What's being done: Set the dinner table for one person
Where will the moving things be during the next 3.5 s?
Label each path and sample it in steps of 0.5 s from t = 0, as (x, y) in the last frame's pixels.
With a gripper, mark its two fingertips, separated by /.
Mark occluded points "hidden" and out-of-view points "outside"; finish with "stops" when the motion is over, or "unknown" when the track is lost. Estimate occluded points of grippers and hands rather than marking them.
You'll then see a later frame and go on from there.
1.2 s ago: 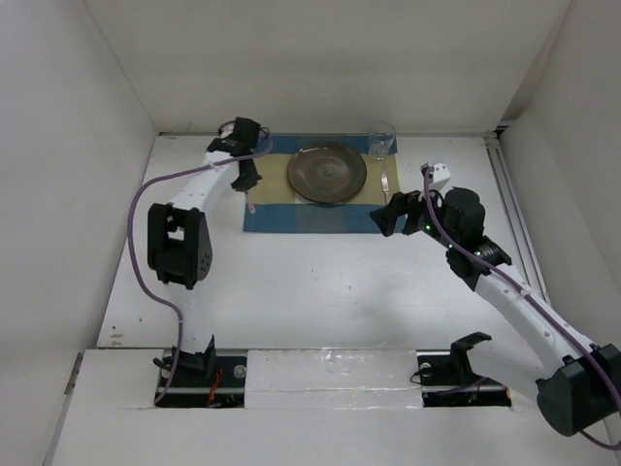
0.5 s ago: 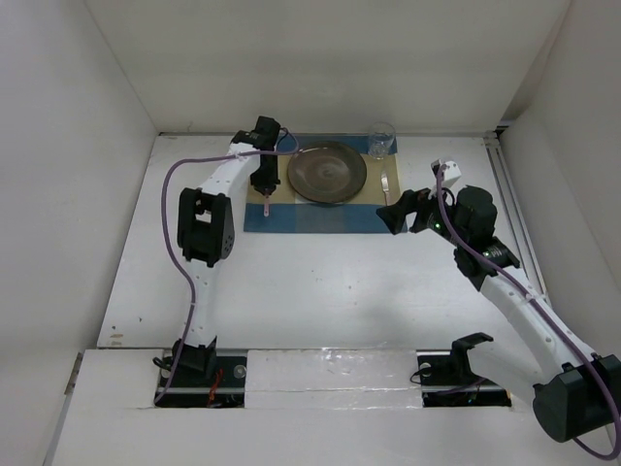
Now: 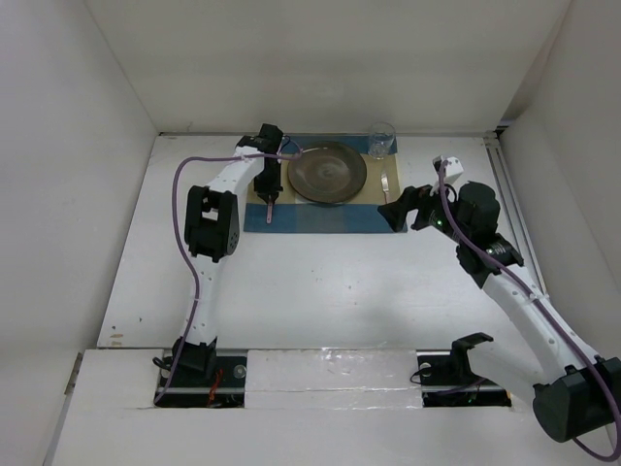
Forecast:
robot's left gripper: (271, 202)/(273, 202) (271, 202)/(273, 202) (270, 201)/(272, 201) (270, 199)/(272, 199) (269, 201)/(271, 201) (266, 201)/(272, 200) (243, 190)/(275, 186) (169, 188)/(209, 167)
robot's right gripper: (379, 207)/(405, 198) (380, 207)/(407, 198) (380, 206)/(407, 197) (380, 206)/(407, 197) (380, 206)/(407, 197) (380, 208)/(407, 199) (393, 199)/(423, 190) (461, 205)/(504, 203)

